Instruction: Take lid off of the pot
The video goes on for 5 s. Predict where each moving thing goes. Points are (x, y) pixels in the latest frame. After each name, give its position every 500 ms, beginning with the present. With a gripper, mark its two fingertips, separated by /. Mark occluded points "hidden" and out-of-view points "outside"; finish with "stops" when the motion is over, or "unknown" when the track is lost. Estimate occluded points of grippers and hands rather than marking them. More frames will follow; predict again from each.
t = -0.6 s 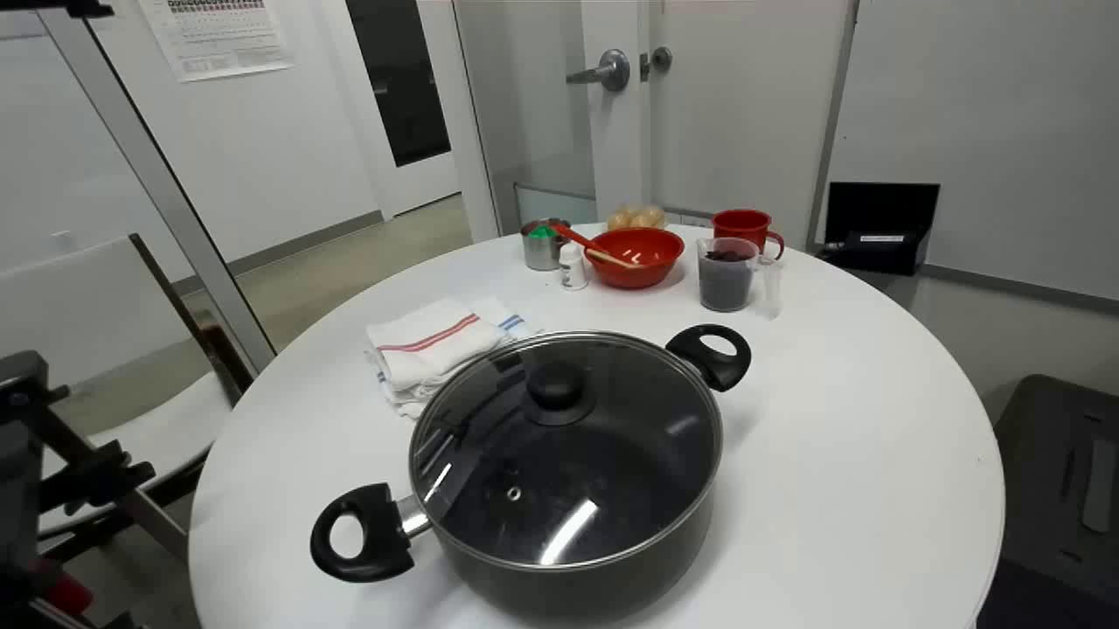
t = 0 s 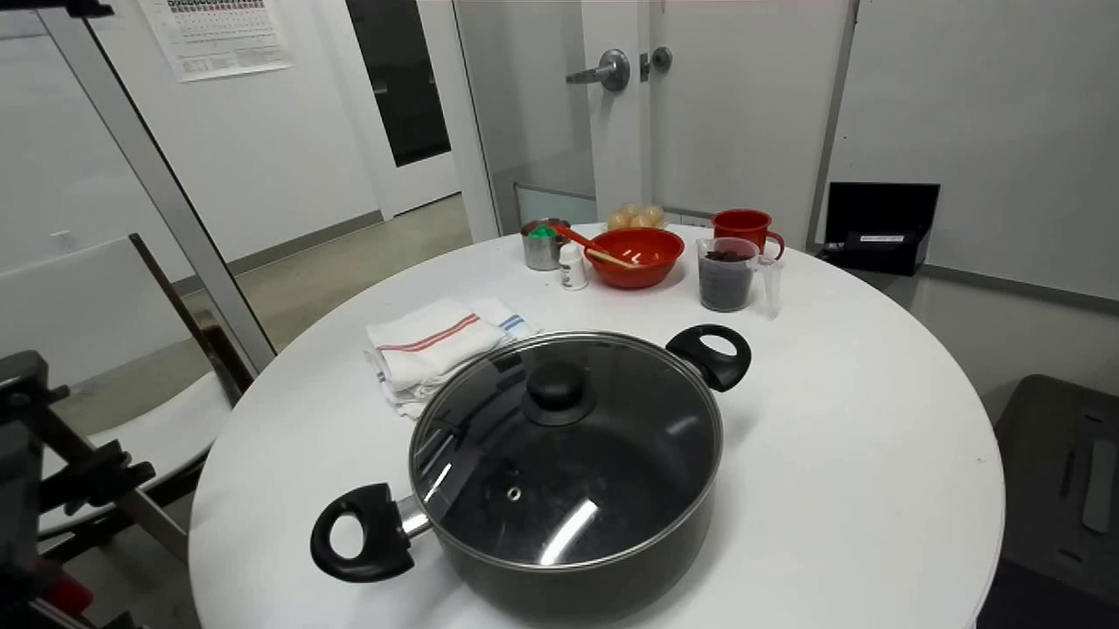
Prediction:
gripper: outside outside (270, 2)/(231, 30) (365, 164)/(340, 145) (435, 281)/(428, 231) (475, 373)/(485, 306) (506, 417)/(528, 347) (525, 432)/(552, 361) (539, 435)/(562, 376) (551, 417)/(566, 378) (551, 412)/(566, 373)

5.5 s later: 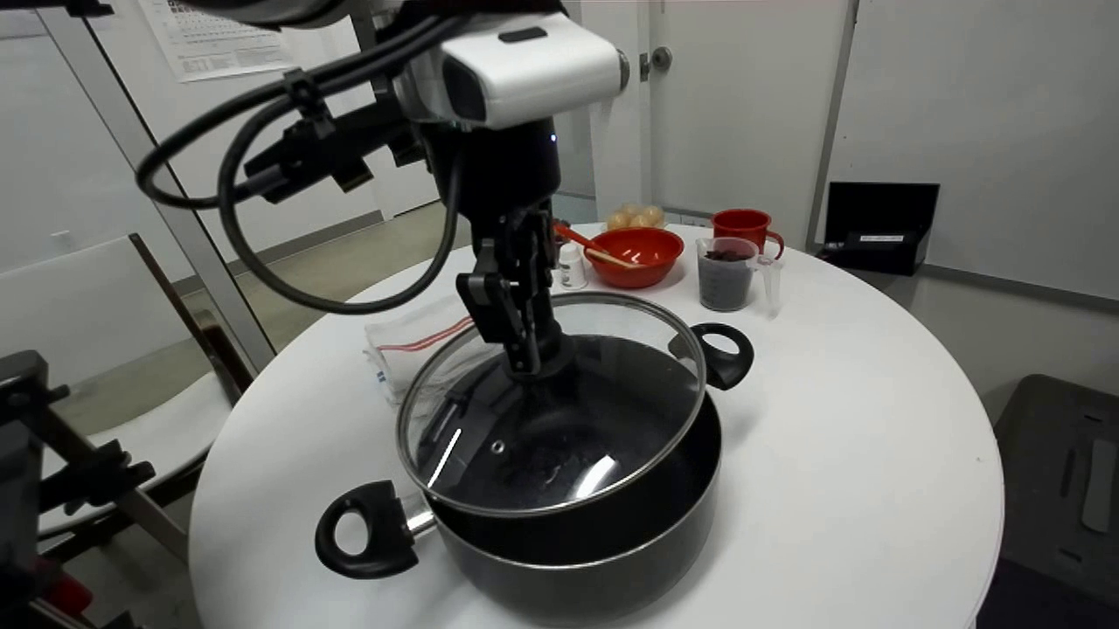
glass pot lid with black knob: (553, 402) (533, 328) (483, 280) (459, 272) (449, 281) (462, 313) (468, 332) (474, 339) (480, 345) (492, 347) (504, 349)
gripper: (529, 371)/(542, 334) (517, 301)/(521, 274) (480, 249)/(473, 234) (442, 237)/(426, 228) (458, 254)/(434, 244) (479, 296)/(452, 282) (486, 311)/(458, 297) (486, 322)/(457, 307) (503, 329)/(475, 315) (523, 334)/(496, 322) (532, 331)/(496, 317)

